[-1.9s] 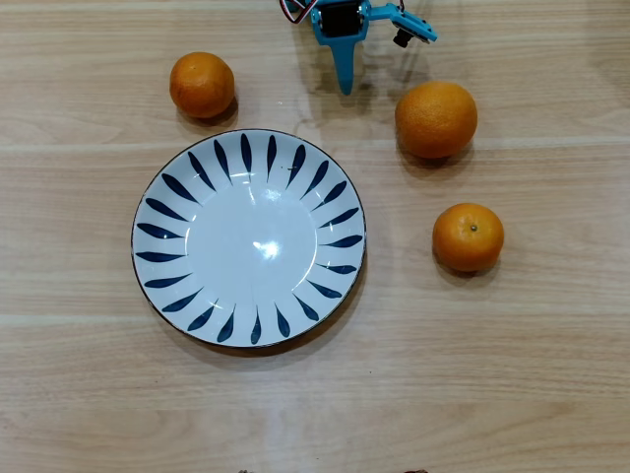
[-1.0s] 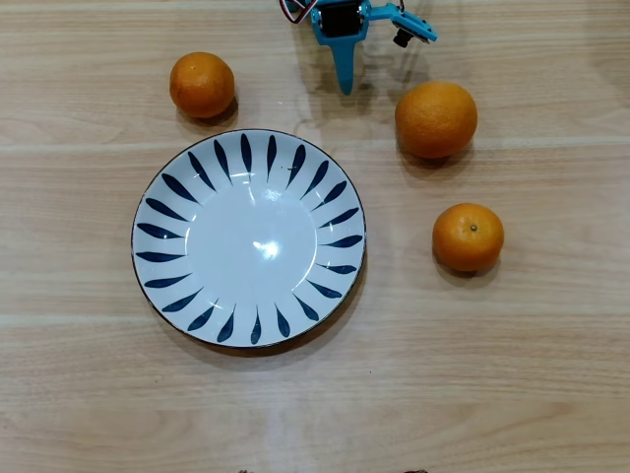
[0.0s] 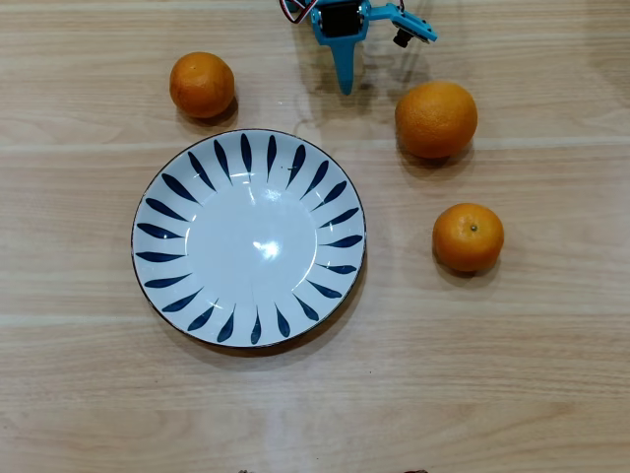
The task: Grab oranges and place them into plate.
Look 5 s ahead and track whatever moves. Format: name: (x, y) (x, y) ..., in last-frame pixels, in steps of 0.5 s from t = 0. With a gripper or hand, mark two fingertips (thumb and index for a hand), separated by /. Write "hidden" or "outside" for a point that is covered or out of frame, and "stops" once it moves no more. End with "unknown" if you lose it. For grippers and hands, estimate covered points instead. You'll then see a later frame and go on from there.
gripper: (345, 95)/(345, 95) (322, 79)/(322, 79) (278, 28)/(278, 28) outside (213, 24)/(212, 24) (214, 29)/(178, 20) (238, 29)/(204, 19) (240, 30)/(198, 16) (242, 49)/(160, 22) (246, 78)/(169, 52) (245, 98)/(172, 73)

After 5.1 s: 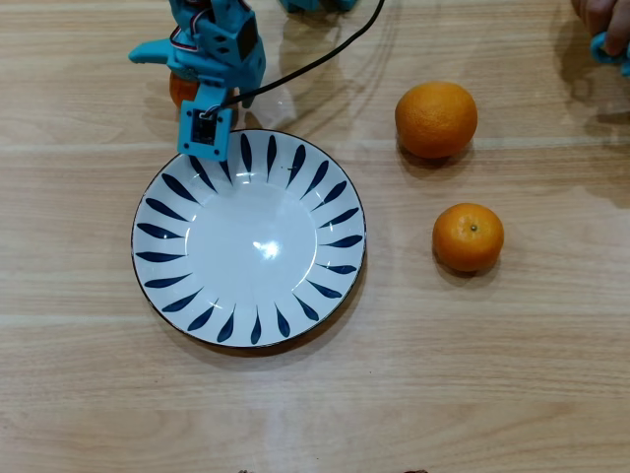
small yellowish orange: (202, 85) (201, 85) (200, 86) (197, 32) (201, 31) (215, 109) (229, 187) (212, 209) (185, 212) stops
human hand: (612, 50)/(595, 32) (611, 57)/(595, 36) (609, 64)/(595, 41) outside outside outside outside outside outside outside outside
gripper: (245, 100)/(172, 75) (244, 104)/(173, 78) (237, 107)/(205, 94) (216, 68)/(181, 53) (241, 4)/outside (265, 91)/(217, 82) (262, 214)/(219, 205) (261, 222)/(176, 204) (293, 181)/(212, 169) (317, 81)/(308, 80) (351, 12)/(344, 12)

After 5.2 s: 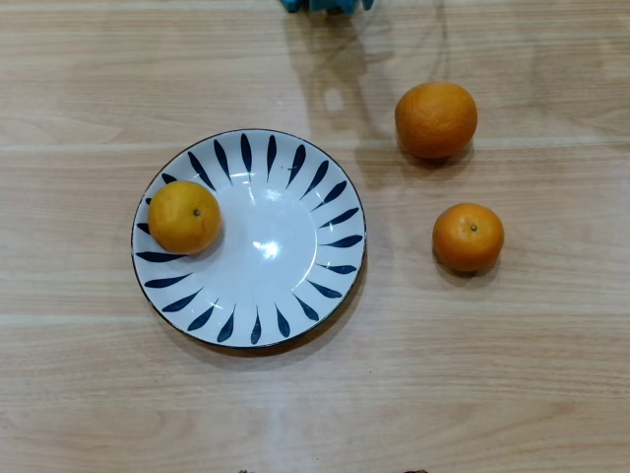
large orange: (436, 119) (436, 119) (436, 119) (436, 119) (436, 120) (437, 123) (429, 110) (390, 63) (309, 94) (240, 158) (245, 164)
gripper: (362, 11)/(354, 13) (438, 36)/(431, 39) (489, 58)/(421, 80) (484, 101)/(413, 117) (465, 120)/(398, 132) (469, 132)/(410, 144) (464, 118)/(410, 128) (423, 55)/(359, 69) (346, 114)/(280, 125) (279, 174)/(219, 180) (294, 176)/(201, 182)

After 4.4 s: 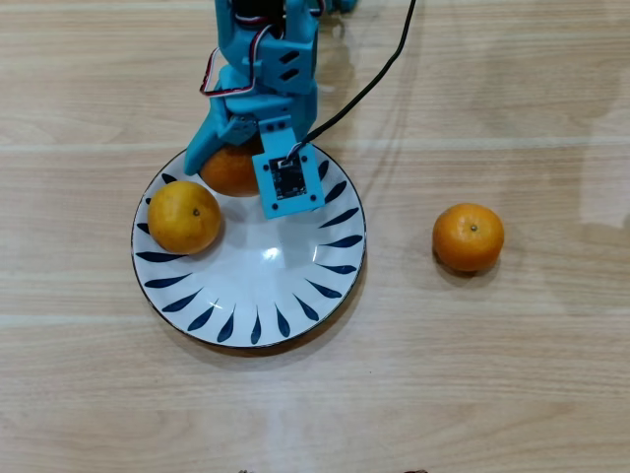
large orange: (239, 157) (244, 163) (249, 169) (253, 174) stops
gripper: (281, 169)/(220, 175) (289, 177)/(208, 184) (323, 176)/(229, 189) (461, 132)/(446, 139) (554, 108)/(550, 110) (491, 199)/(487, 200) (481, 227)/(477, 228) (503, 217)/(440, 235) (493, 226)/(435, 243) (506, 238)/(448, 256) (494, 232)/(438, 248)

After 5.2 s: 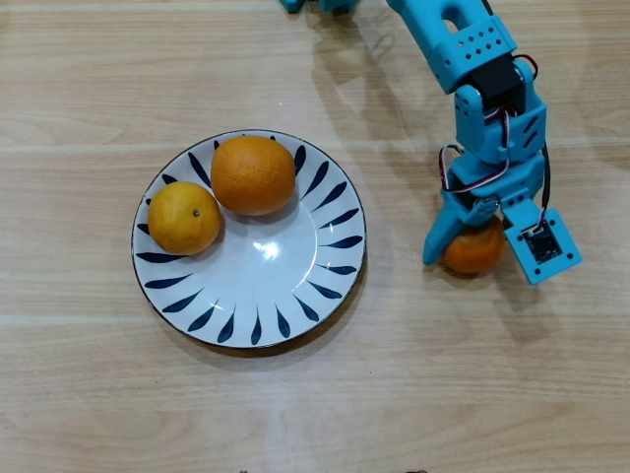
small orange with green stem: (471, 239) (472, 240) (456, 150) (377, 125) (323, 210) (309, 244) (304, 258) stops
gripper: (503, 241)/(446, 259) (502, 243)/(462, 256) (493, 165)/(448, 178) (405, 111)/(357, 120) (344, 232)/(294, 238) (329, 260)/(269, 266) (332, 238)/(275, 245) (345, 127)/(344, 127) (337, 101)/(337, 101) (343, 102)/(343, 102) (343, 102)/(343, 102)

